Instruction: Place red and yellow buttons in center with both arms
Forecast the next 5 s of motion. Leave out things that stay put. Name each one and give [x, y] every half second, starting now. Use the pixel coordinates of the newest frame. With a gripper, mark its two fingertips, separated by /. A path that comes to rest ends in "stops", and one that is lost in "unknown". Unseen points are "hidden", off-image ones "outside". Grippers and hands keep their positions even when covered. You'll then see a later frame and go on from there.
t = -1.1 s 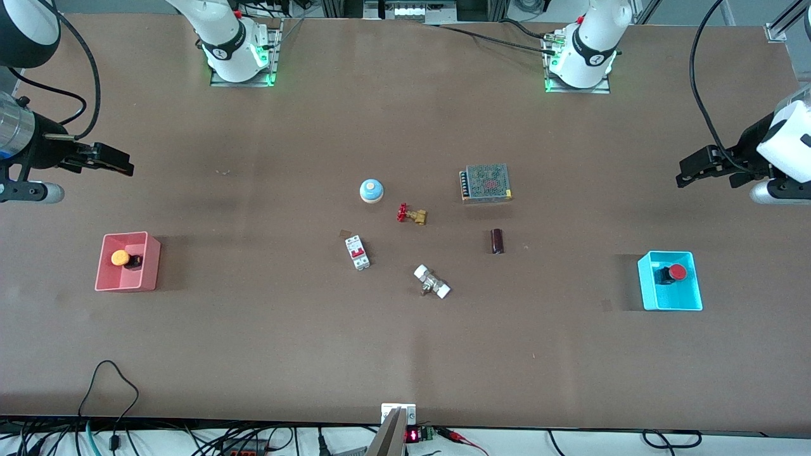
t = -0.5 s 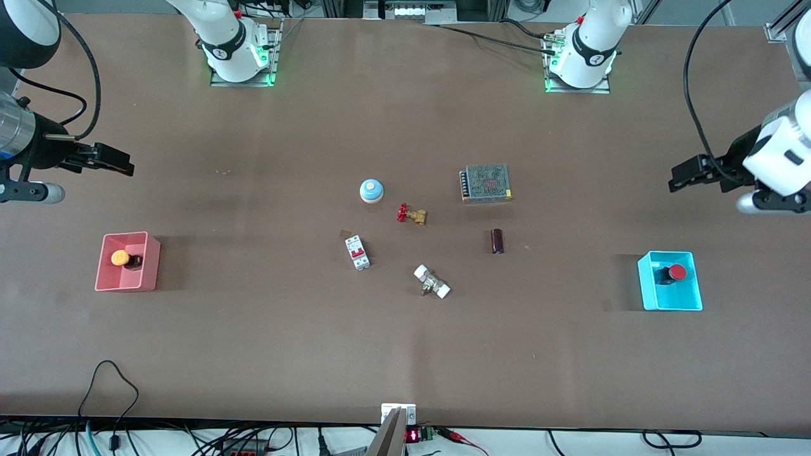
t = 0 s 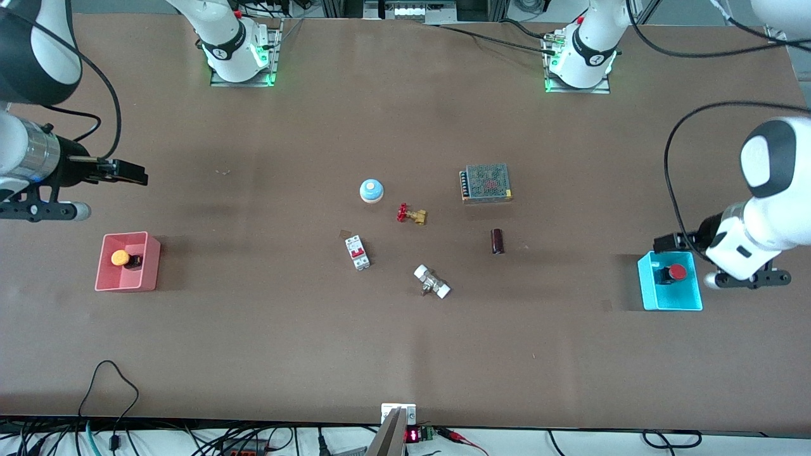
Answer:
red push button: [673, 274] [673, 274] [673, 274] [673, 274] [673, 274] [675, 274] [677, 275] [679, 267] [618, 243] [572, 237] [566, 241]
robot's left gripper: [656, 251]/[696, 249] [668, 283]/[706, 278] [667, 285]/[703, 281] [659, 278]/[693, 274] [657, 276]/[689, 273] [658, 276]/[685, 273] [663, 273]/[676, 272] [685, 269]/[701, 269] [601, 235]/[616, 235] [565, 239]/[578, 238] [560, 242]/[572, 241]
robot's right gripper: [99, 180]/[144, 181] [93, 210]/[136, 208] [102, 238]/[143, 235] [91, 256]/[134, 250] [95, 258]/[135, 253] [93, 258]/[132, 253] [102, 258]/[137, 254] [105, 259]/[135, 256] [104, 261]/[135, 258] [109, 262]/[134, 259] [113, 262]/[130, 260]

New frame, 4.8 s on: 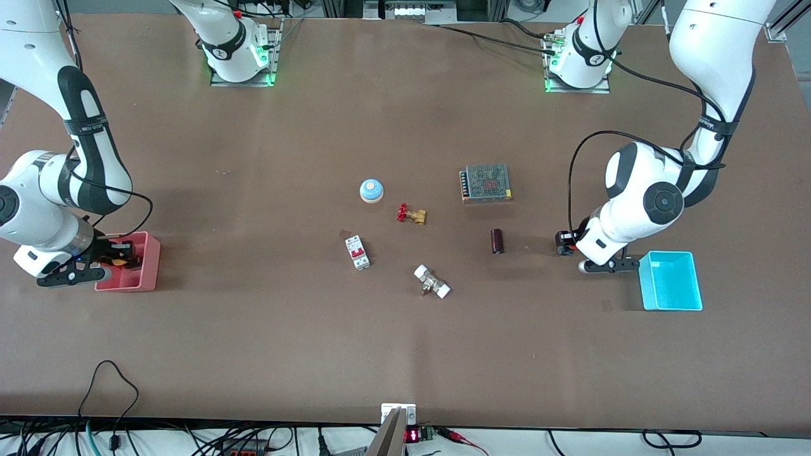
yellow push button: [125, 260] [120, 248] [115, 237] [142, 231] [205, 241] [236, 252] [250, 254] stops
robot's left gripper: [562, 244]/[574, 243] [558, 240]/[573, 239] [564, 246]/[599, 245] [626, 240]/[668, 235] [683, 216]/[732, 208] [694, 209]/[744, 205] [700, 200]/[751, 199] [695, 192]/[746, 192] stops
robot's right gripper: [113, 262]/[131, 260] [112, 264]/[128, 261] [89, 250]/[107, 247] [121, 228]/[140, 226] [198, 246]/[215, 245] [228, 254]/[244, 254] [238, 255]/[253, 256] [242, 256]/[257, 256] [238, 255]/[261, 256] [228, 258]/[263, 259] [118, 193]/[165, 194]

